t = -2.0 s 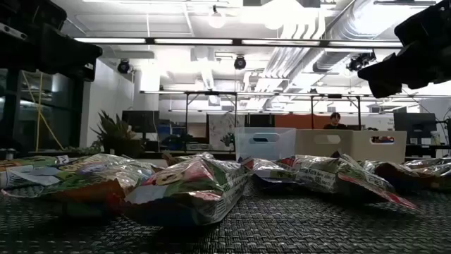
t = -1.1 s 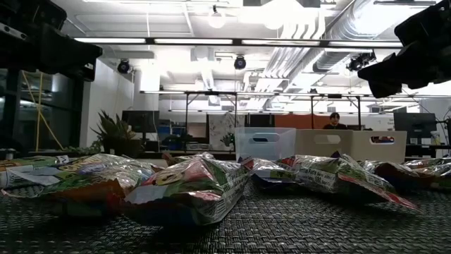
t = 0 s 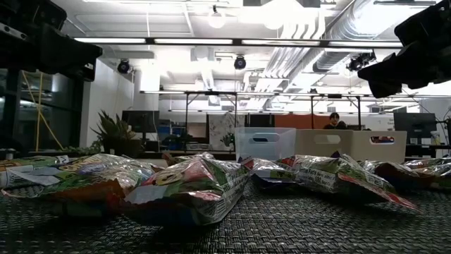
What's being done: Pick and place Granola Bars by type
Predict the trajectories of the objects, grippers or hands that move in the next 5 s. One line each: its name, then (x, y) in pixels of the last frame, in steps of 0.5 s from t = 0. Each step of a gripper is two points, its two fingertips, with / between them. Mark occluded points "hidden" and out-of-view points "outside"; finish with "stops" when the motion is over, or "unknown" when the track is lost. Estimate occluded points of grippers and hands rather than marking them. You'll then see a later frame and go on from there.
robot's right gripper: (360, 75)/(360, 75) (360, 75)/(360, 75) (360, 75)/(360, 75) (360, 75)/(360, 75) (360, 75)/(360, 75) (359, 59)/(359, 59) (362, 40)/(362, 40) (366, 5)/(366, 5) outside outside (379, 34)/(379, 34)

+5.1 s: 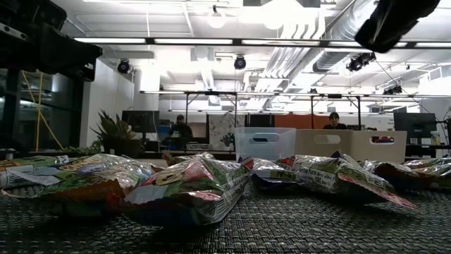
silver-brown granola bar: (427, 167) (427, 167) (427, 167) (427, 167) (427, 167) (429, 168) (435, 169) (438, 167) (432, 146) (390, 82) (292, 18)
red-green snack bar: (190, 190) (190, 190) (190, 190) (190, 190) (190, 190) (195, 190) (213, 190) (224, 190) stops
orange-green snack bar: (93, 184) (93, 184) (93, 184) (93, 184) (93, 184) (98, 185) (119, 186) (133, 186) stops
green snack bar with nutrition label: (342, 179) (342, 179) (342, 179) (342, 179) (342, 179) (345, 179) (357, 179) (363, 179) stops
robot's right gripper: (379, 40)/(379, 40) (422, 83)/(422, 83) (443, 121)/(446, 122) (425, 153)/outside (417, 181)/outside (418, 187)/outside (429, 188)/(449, 187) (441, 177)/outside outside (349, 88)/(356, 94) (265, 0)/(267, 10)

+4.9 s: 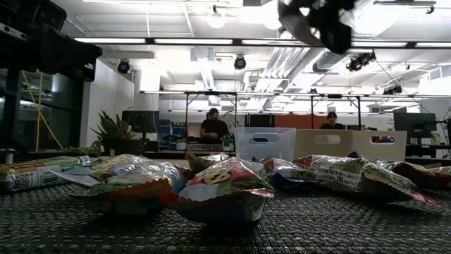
silver-brown granola bar: (299, 25) (278, 4) hidden hidden (249, 29) (254, 98) (258, 134) (257, 150) (255, 157) stops
robot's right gripper: (273, 16)/(276, 25) outside outside outside (240, 30)/(244, 31) (247, 102)/(251, 103) (251, 131)/(256, 132) (247, 130)/(256, 133) (241, 126)/(253, 130) (202, 63)/(210, 73) (219, 21)/(221, 36)

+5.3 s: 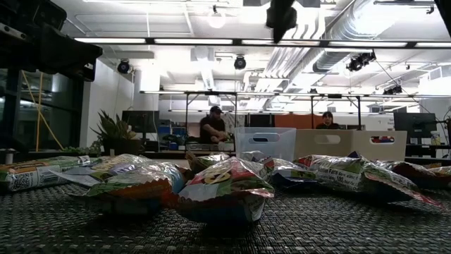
red-green snack bar: (224, 190) (224, 190) (224, 190) (224, 190) (224, 190) (224, 190) (214, 190) (209, 189) stops
orange-green snack bar: (133, 186) (133, 186) (133, 186) (133, 186) (133, 186) (133, 186) (121, 185) (115, 185) stops
robot's right gripper: (281, 26)/(280, 40) outside outside outside outside outside outside outside outside outside outside

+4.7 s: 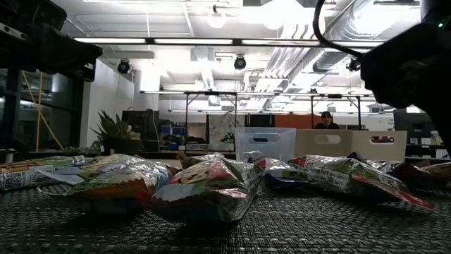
brown granola bar: (441, 173) (441, 173) (441, 173) (441, 173) (441, 173) (435, 149) (409, 75) hidden hidden hidden hidden
robot's right gripper: outside outside outside outside outside outside (361, 39)/(365, 48) outside outside outside (248, 29)/(251, 31)

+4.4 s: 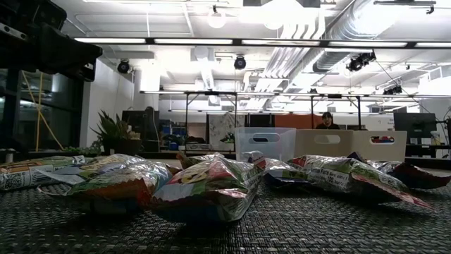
brown granola bar: hidden hidden hidden (254, 114) (271, 149) (269, 157) stops
robot's right gripper: outside (249, 9)/(251, 11) (245, 95)/(249, 96) (250, 113)/(253, 114) (265, 145)/(269, 145) (263, 149)/(272, 150) (253, 122)/(264, 124) (245, 46)/(254, 55) outside outside/(258, 8) (255, 75)/(275, 83)

